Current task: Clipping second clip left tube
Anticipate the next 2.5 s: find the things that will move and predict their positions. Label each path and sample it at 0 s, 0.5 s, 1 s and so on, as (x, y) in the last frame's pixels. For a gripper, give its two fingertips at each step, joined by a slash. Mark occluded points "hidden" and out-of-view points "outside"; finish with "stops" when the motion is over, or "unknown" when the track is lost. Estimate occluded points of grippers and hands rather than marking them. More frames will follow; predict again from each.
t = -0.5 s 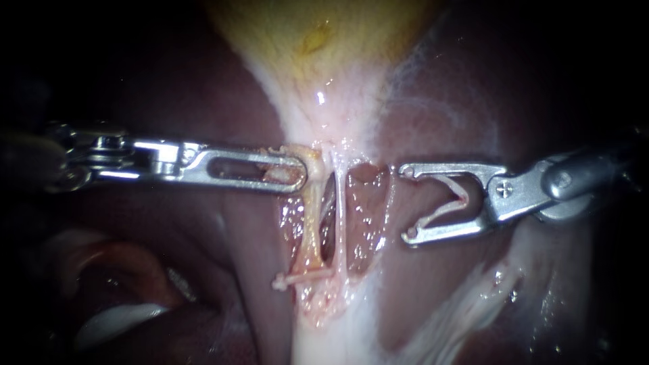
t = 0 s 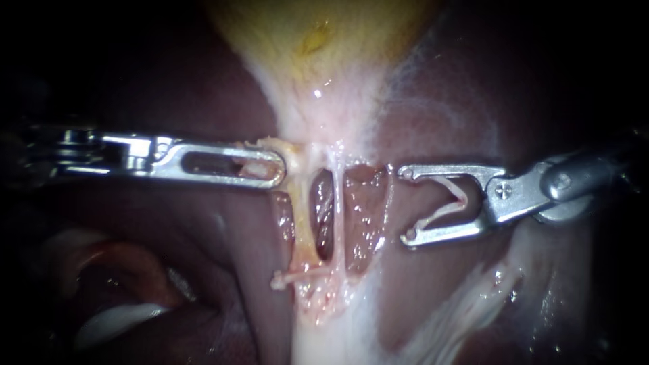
white surgical clip: (437, 204) (387, 225) (338, 246) (322, 252) (306, 257) (297, 261)
right gripper: (400, 172)/(403, 239) (353, 195)/(354, 260) (306, 217)/(306, 281) (291, 233)/(290, 277) (276, 248)/(273, 274) (267, 258)/(264, 272)

